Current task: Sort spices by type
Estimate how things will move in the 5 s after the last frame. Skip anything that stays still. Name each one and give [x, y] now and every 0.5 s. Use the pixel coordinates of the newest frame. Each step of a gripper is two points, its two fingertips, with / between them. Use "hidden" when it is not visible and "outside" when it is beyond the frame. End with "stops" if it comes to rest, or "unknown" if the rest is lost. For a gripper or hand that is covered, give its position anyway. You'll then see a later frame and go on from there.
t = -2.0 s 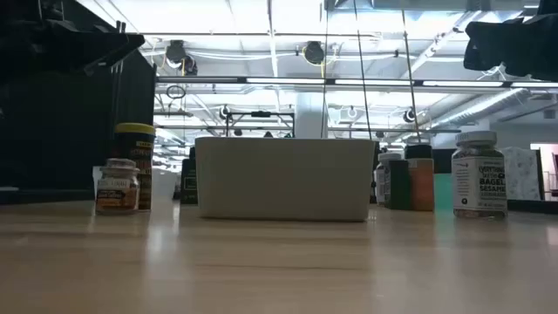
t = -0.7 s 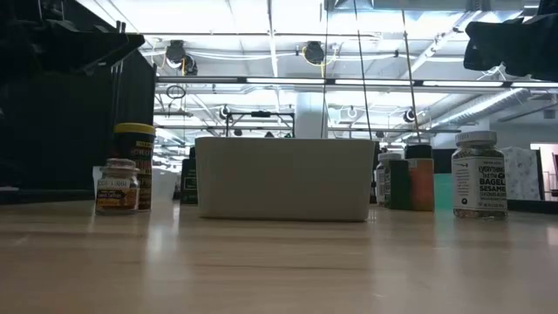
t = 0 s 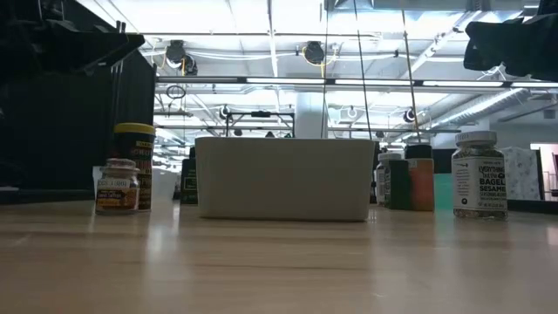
robot's left gripper: [144, 43]/[128, 45] [144, 43]/[127, 45] [144, 43]/[128, 45] [144, 39]/[133, 51] outside outside [161, 52]/[148, 19] [191, 59]/[186, 24] [153, 78]/[140, 52] [152, 102]/[145, 90] [152, 110]/[144, 101]
robot's right gripper: [470, 30]/[470, 30] [470, 30]/[470, 30] [470, 30]/[470, 30] [471, 25]/[471, 25] [441, 35]/[441, 35] [413, 25]/[413, 25] [398, 28]/[398, 28] [396, 39]/[396, 39] stops

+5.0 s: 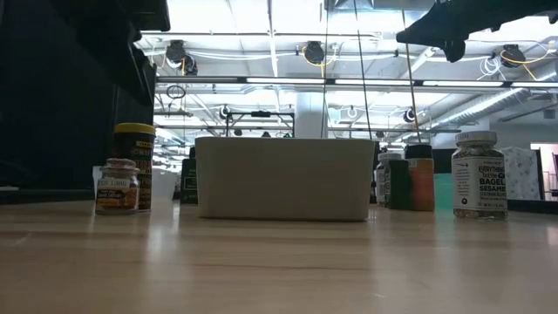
dark spice canister with yellow lid: [133, 167] [133, 167] [133, 167] [133, 167] [133, 167] [133, 167] [133, 167] [134, 166] [151, 138] [197, 83] [242, 60]
robot's left gripper: [152, 110]/[144, 101] [145, 111]/[130, 98] [146, 111]/[128, 98] [149, 113]/[137, 96] [150, 126]/[142, 119] [146, 138]/[136, 135] [146, 148]/[134, 147] [144, 148]/[136, 147] [156, 127]/[150, 124] [198, 62]/[201, 47] [243, 46]/[251, 34]

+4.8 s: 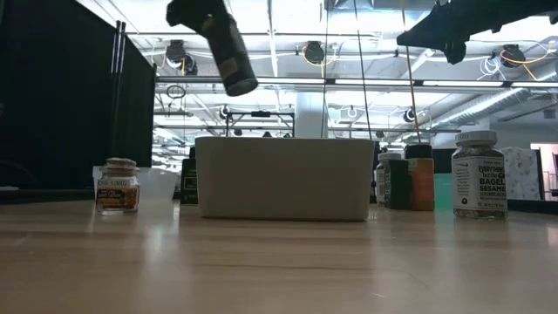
dark spice canister with yellow lid: [228, 55] [262, 68] [265, 115] [265, 156] [266, 161] [267, 163] hidden hidden hidden hidden hidden
robot's left gripper: [222, 48]/[230, 34] [256, 60]/[261, 54] [257, 114]/[268, 111] [257, 132]/[268, 131] [256, 138]/[267, 138] [254, 141]/[265, 141] [255, 142]/[266, 142] [256, 161]/[267, 162] [255, 161]/[268, 162] [255, 158]/[267, 159] [261, 128]/[273, 127]
robot's right gripper: [396, 41]/[396, 41] [396, 41]/[396, 41] [397, 45]/[397, 45] [398, 53]/[398, 53] stops

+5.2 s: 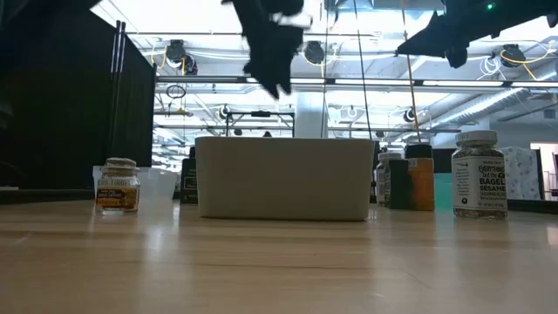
robot's left gripper: [276, 99]/[287, 95] [311, 34]/[322, 23] [228, 35]/[236, 22] [180, 35]/[170, 23] [170, 33]/[164, 24] [165, 47]/[164, 49] [165, 47]/[162, 51] [168, 44]/[165, 52] [177, 37]/[178, 46] [178, 40]/[177, 49] [176, 46]/[175, 55]
robot's right gripper: [397, 50]/[397, 50] [393, 29]/[393, 29] [378, 44]/[378, 44] [354, 33]/[354, 33] [337, 17]/[337, 17] [333, 18]/[333, 18] outside outside/[329, 7] [402, 79]/[412, 80] [407, 105]/[429, 107] [410, 131]/[435, 134]

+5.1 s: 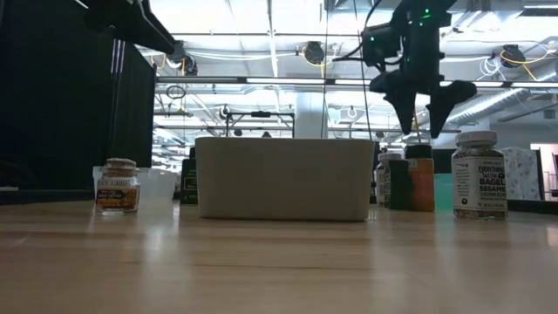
orange spice bottle with black cap: [419, 178] [419, 178] [421, 178] [422, 178] [416, 176] [417, 178] [418, 179] [421, 179] [422, 167] [421, 148] [421, 129]
robot's right gripper: [408, 136]/[433, 139] [402, 150]/[428, 153] [406, 154]/[428, 157] [410, 153]/[426, 155] [401, 111]/[407, 112] [405, 109]/[407, 110] [402, 131]/[424, 132] [404, 148]/[430, 147] [413, 168]/[440, 166] [413, 168]/[431, 168] [410, 126]/[426, 127]

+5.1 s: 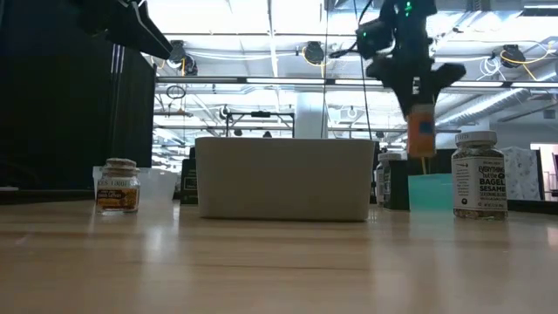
orange spice bottle with black cap: [421, 125] [431, 134] [424, 167] [418, 175] [417, 177] stops
robot's left gripper: [173, 52]/[171, 60] [177, 47]/[175, 55] [178, 46]/[175, 55] [177, 47]/[174, 55] [177, 47]/[174, 55] [177, 48]/[174, 55] [168, 62]/[156, 47] [132, 104]/[106, 90] [142, 129]/[119, 128] [137, 131]/[111, 128] [145, 130]/[114, 128]
robot's right gripper: [414, 113]/[430, 115] [422, 126]/[437, 125] [416, 155]/[429, 153] [408, 163]/[422, 161] [403, 163]/[422, 161] [396, 135]/[414, 135] [358, 57]/[368, 63] [336, 6]/[339, 23] outside/[335, 11] [335, 5]/[338, 21] [335, 5]/[338, 22]

